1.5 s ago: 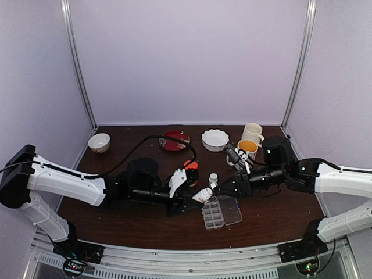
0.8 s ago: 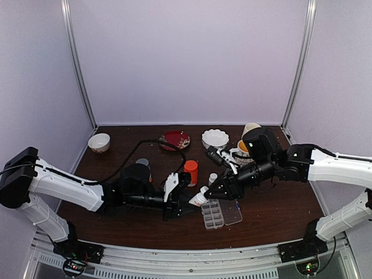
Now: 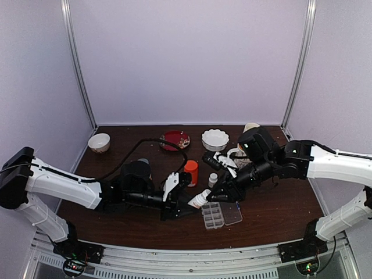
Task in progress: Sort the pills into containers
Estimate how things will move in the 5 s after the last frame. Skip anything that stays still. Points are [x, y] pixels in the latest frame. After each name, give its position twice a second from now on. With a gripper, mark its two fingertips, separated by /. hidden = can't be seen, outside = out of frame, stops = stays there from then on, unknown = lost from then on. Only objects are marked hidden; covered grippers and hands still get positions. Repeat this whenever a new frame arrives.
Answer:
white pill bottle with orange label: [199, 199] [199, 201] [198, 202] [194, 200] [189, 195] [190, 184] [192, 179] [192, 182] [192, 185] stops
robot's left gripper: [197, 202]/[198, 210] [197, 206]/[197, 214] [197, 205]/[196, 212] [194, 208]/[193, 214] [186, 192]/[187, 200] [185, 185]/[187, 194] [188, 175]/[190, 184] [191, 182]/[191, 191] [190, 185]/[189, 195] stops
robot's right gripper: [208, 199]/[210, 195] [206, 205]/[207, 200] [204, 203]/[205, 197] [202, 207]/[202, 200] [193, 194]/[196, 190] [193, 189]/[198, 188] [206, 197]/[212, 183] [206, 198]/[204, 176] [206, 191]/[206, 160] [199, 184]/[196, 162] [201, 188]/[197, 168]

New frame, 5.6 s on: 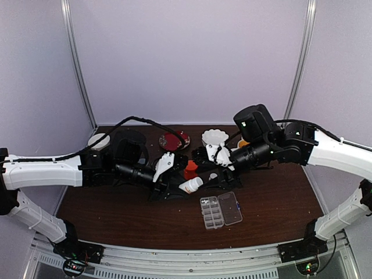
white pill bottle with orange label: [191, 185] [191, 184] [190, 181] [189, 175] [190, 169] [190, 166] [174, 166] [158, 166] [156, 160] [157, 158] [151, 163]
robot's left gripper: [189, 186]/[189, 195] [189, 186]/[188, 195] [186, 179]/[187, 189] [186, 169]/[188, 180] [183, 165]/[186, 174] [184, 169]/[188, 178] [165, 177]/[170, 184] [153, 169]/[159, 176] [153, 167]/[158, 173] [159, 159]/[163, 165] [148, 166]/[152, 171]
robot's right gripper: [199, 189]/[196, 173] [197, 187]/[195, 177] [194, 181]/[196, 174] [194, 171]/[200, 173] [192, 164]/[197, 170] [202, 145]/[216, 163] [239, 147]/[256, 149] [243, 147]/[264, 142] [234, 148]/[255, 141] [225, 148]/[243, 136] [269, 156]/[289, 156]

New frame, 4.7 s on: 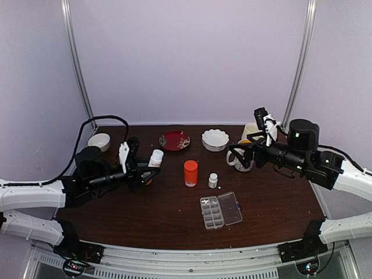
white pill bottle with orange label: [155, 160] [149, 164] [151, 166] [151, 165] [150, 165] [150, 166] [155, 166] [159, 167] [165, 170] [170, 173] [178, 181]
robot's left gripper: [155, 163]/[159, 169] [149, 168]/[153, 173] [151, 170]/[155, 176] [151, 168]/[155, 174] [148, 167]/[153, 173] [149, 169]/[153, 175] [151, 170]/[155, 176] [157, 167]/[161, 173] [164, 175]/[167, 181] [171, 176]/[172, 183] [177, 184]/[178, 191]
robot's right gripper: [231, 146]/[249, 136] [284, 155]/[304, 158] [282, 153]/[301, 155] [280, 144]/[300, 145] [280, 144]/[300, 145] [280, 144]/[300, 145] [280, 144]/[300, 145] [280, 144]/[300, 145] [282, 133]/[302, 135] [251, 137]/[264, 137] [204, 174]/[209, 161]

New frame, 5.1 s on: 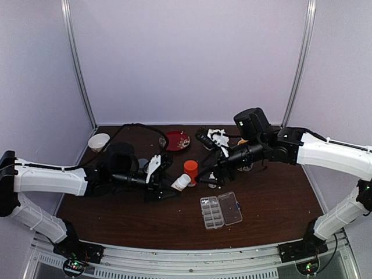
white pill bottle with orange label: [181, 183] [182, 184] [183, 185] [182, 184] [182, 181] [185, 178] [187, 175] [190, 179] [191, 184] [191, 187] [191, 187]
robot's left gripper: [180, 186]/[180, 193] [181, 188]/[181, 196] [182, 188]/[182, 196] [182, 188]/[182, 196] [181, 182]/[182, 190] [177, 177]/[179, 186] [181, 172]/[183, 182] [188, 178]/[189, 188] [190, 185]/[190, 195] stops
robot's right gripper: [196, 179]/[200, 166] [189, 187]/[190, 174] [188, 188]/[188, 178] [187, 187]/[188, 181] [185, 181]/[190, 178] [183, 179]/[188, 182] [184, 171]/[194, 181] [199, 179]/[208, 172] [205, 191]/[204, 171] [200, 192]/[197, 176] [195, 193]/[193, 180]

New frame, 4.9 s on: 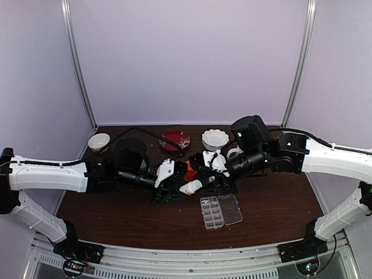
white pill bottle with orange label: [191, 187] [190, 187] [189, 184] [187, 182] [186, 181] [204, 177] [252, 172] [263, 180] stops
robot's left gripper: [189, 187]/[189, 197] [189, 187]/[189, 197] [188, 184]/[188, 194] [186, 182]/[187, 192] [184, 180]/[186, 189] [178, 170]/[185, 194] [163, 164]/[177, 186] [157, 160]/[173, 179] [156, 160]/[173, 179] [155, 161]/[172, 180] [152, 159]/[169, 177]
robot's right gripper: [196, 193]/[194, 179] [195, 191]/[193, 181] [192, 186]/[193, 177] [190, 183]/[193, 176] [188, 179]/[192, 173] [204, 174]/[208, 169] [254, 169]/[259, 167] [261, 177]/[267, 175] [259, 176]/[268, 173] [235, 169]/[241, 166] [223, 179]/[228, 176]

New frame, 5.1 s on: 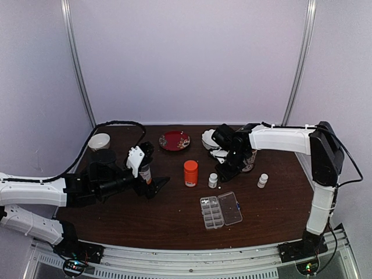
small white pill bottle: [213, 181] [212, 180] [210, 180] [208, 178] stops
robot's right gripper: [222, 181]/[227, 178] [219, 183]/[223, 180] [216, 183]/[220, 180] [210, 179]/[214, 177] [216, 183]/[220, 180] [218, 186]/[222, 184] [218, 186]/[222, 184] [219, 187]/[222, 185] [219, 188]/[221, 186] [219, 188]/[221, 186] [222, 186]/[224, 185]

